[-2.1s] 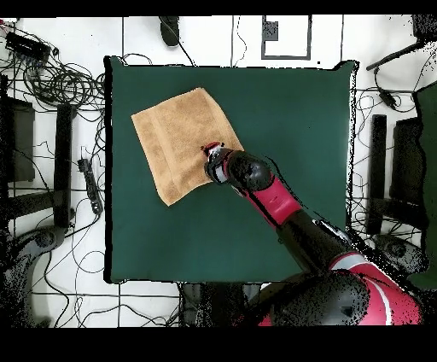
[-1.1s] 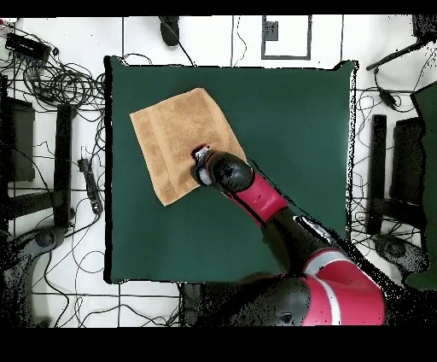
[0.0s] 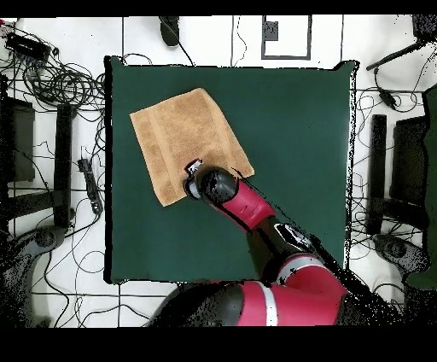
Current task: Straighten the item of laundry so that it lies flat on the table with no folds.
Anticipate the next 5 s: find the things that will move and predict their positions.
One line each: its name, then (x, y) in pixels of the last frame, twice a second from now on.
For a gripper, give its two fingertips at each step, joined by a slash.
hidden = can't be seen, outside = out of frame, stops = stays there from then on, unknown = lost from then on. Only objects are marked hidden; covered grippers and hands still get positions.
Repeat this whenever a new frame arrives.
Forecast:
tan towel: (187, 145) (187, 145) (188, 148) (188, 148) (188, 148) (188, 148) (188, 148) (188, 148) (187, 148) (184, 152) (180, 158)
gripper: (195, 168)/(202, 178) (196, 167)/(203, 178) (197, 174)/(203, 185) (185, 199)/(191, 210) (186, 197)/(194, 208) (200, 165)/(207, 176) (209, 135)/(217, 148) (223, 122)/(229, 134) (217, 120)/(223, 131) (205, 129)/(211, 140) (192, 150)/(198, 162)

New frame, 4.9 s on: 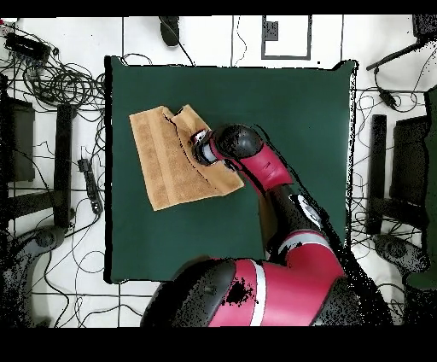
tan towel: (180, 158) (181, 157) (184, 153) (208, 132) (248, 125) (265, 124) (268, 125) (268, 124) (266, 123) (261, 122) (256, 122)
gripper: (192, 147)/(198, 158) (200, 147)/(205, 158) (207, 141)/(213, 152) (245, 113)/(252, 123) (287, 105)/(294, 116) (307, 109)/(311, 121) (307, 114)/(310, 126) (307, 113)/(309, 125) (304, 109)/(306, 121) (295, 104)/(298, 115) (278, 105)/(282, 116)

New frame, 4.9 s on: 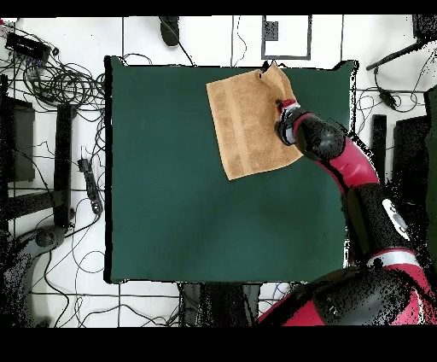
gripper: (280, 104)/(284, 116) (270, 109)/(276, 119) (276, 110)/(287, 118) (331, 107)/(342, 118) (386, 112)/(394, 125) (365, 133)/(367, 146) (326, 129)/(329, 142) (299, 124)/(303, 136) (283, 128)/(288, 140) (267, 133)/(272, 144) (258, 134)/(262, 145)

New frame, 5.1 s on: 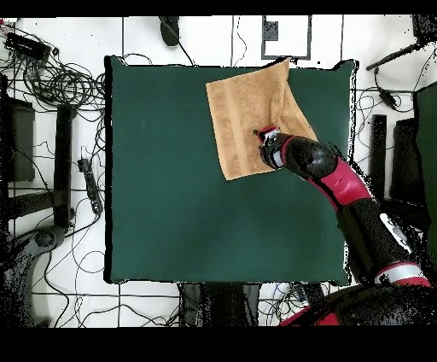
gripper: (258, 134)/(261, 145) (257, 134)/(261, 145) (253, 137)/(256, 149) (233, 156)/(238, 167) (231, 162)/(237, 172) (232, 161)/(239, 172) (246, 172)/(251, 183) (254, 179)/(260, 190) (276, 181)/(282, 192) (323, 166)/(330, 178) (369, 135)/(376, 147)

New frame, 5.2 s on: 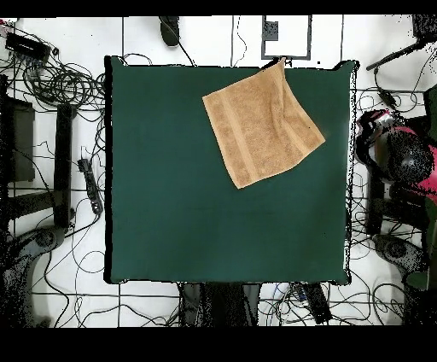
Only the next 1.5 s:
gripper: (380, 117)/(388, 129) (352, 110)/(357, 122) (317, 117)/(323, 127) (303, 113)/(311, 123)

